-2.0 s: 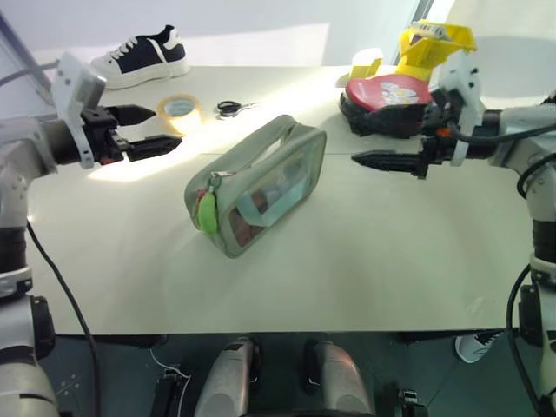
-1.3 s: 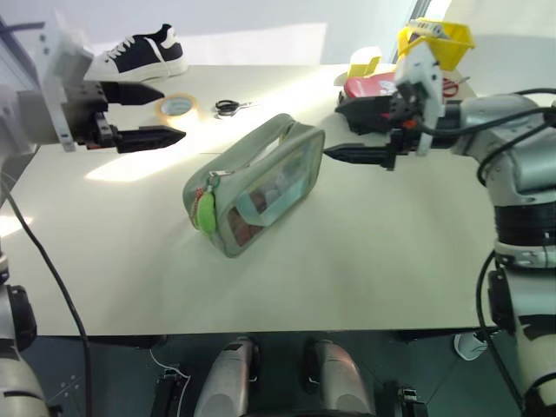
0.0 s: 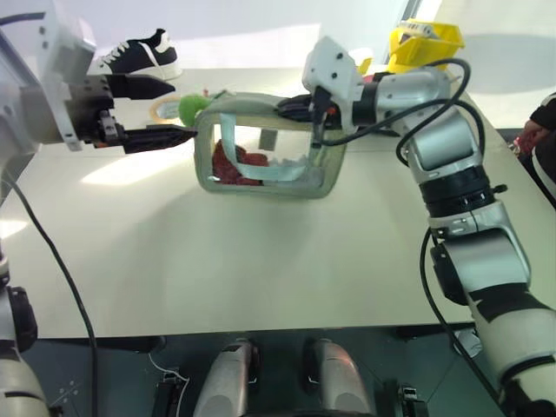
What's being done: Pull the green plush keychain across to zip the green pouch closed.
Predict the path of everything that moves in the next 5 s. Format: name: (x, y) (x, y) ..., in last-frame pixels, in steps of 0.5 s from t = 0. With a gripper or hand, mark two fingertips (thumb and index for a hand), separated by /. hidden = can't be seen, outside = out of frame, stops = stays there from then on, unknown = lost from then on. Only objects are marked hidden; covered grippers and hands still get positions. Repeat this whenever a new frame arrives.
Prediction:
green pouch with clear window: (269, 145) (276, 169) (276, 169) (276, 169) (276, 169) (276, 169) (273, 172) (269, 175) stops
green plush keychain: (195, 109) (208, 129) (209, 129) (209, 129) (209, 129) (207, 133) (200, 144) (193, 155) (189, 162) stops
left gripper: (176, 89)/(198, 133) (181, 90)/(202, 135) (180, 94)/(200, 138) (182, 95)/(202, 140) (185, 99)/(205, 143) (185, 100)/(205, 144) (186, 100)/(206, 144) (186, 99)/(206, 144) (184, 102)/(204, 146) (171, 119)/(191, 159) (157, 136)/(177, 171)
right gripper: (277, 105)/(275, 111) (248, 142)/(245, 146) (248, 132)/(247, 141) (257, 124)/(252, 160) (260, 137)/(257, 155) (258, 140)/(256, 146) (255, 146)/(253, 153) (252, 153)/(250, 159) (254, 157)/(252, 163) (282, 156)/(278, 164) (309, 155)/(305, 165)
human hand: (526, 153)/(516, 149) (526, 146)/(520, 144) (535, 161)/(528, 157) (538, 162)/(532, 159) (538, 163)/(532, 159) (536, 163)/(530, 160) (534, 163)/(528, 159) (532, 162)/(525, 158) (532, 162)/(526, 159) (528, 156)/(520, 152) (523, 149)/(513, 146)

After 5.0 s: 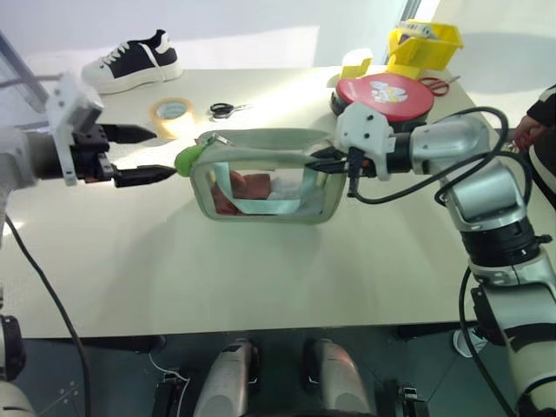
green plush keychain: (189, 161) (194, 144) (199, 123) (228, 133) (237, 136) (237, 136) (233, 140) (234, 141) (274, 135) (341, 124) (343, 180)
left gripper: (157, 136)/(177, 171) (175, 136)/(188, 158) (189, 127)/(193, 133) (200, 124)/(217, 152) (196, 135)/(210, 158) (201, 159)/(204, 166) (200, 170)/(201, 173) (201, 170)/(202, 175) (203, 171)/(204, 175) stops
right gripper: (309, 155)/(305, 165) (308, 154)/(303, 165) (307, 154)/(302, 164) (305, 155)/(299, 166) (304, 156)/(299, 166) (303, 154)/(298, 164) (291, 121)/(284, 158) (245, 124)/(239, 165) (275, 130)/(271, 153) (342, 129)/(340, 134) (338, 176)/(335, 182)
human hand: (523, 149)/(513, 146) (528, 156)/(521, 153) (534, 162)/(528, 159) (525, 157)/(519, 154) (529, 159)/(522, 156) (537, 164)/(531, 160) (532, 157)/(525, 153) (535, 164)/(528, 160) (536, 162)/(529, 157) (533, 152)/(526, 148) (532, 161)/(525, 157)

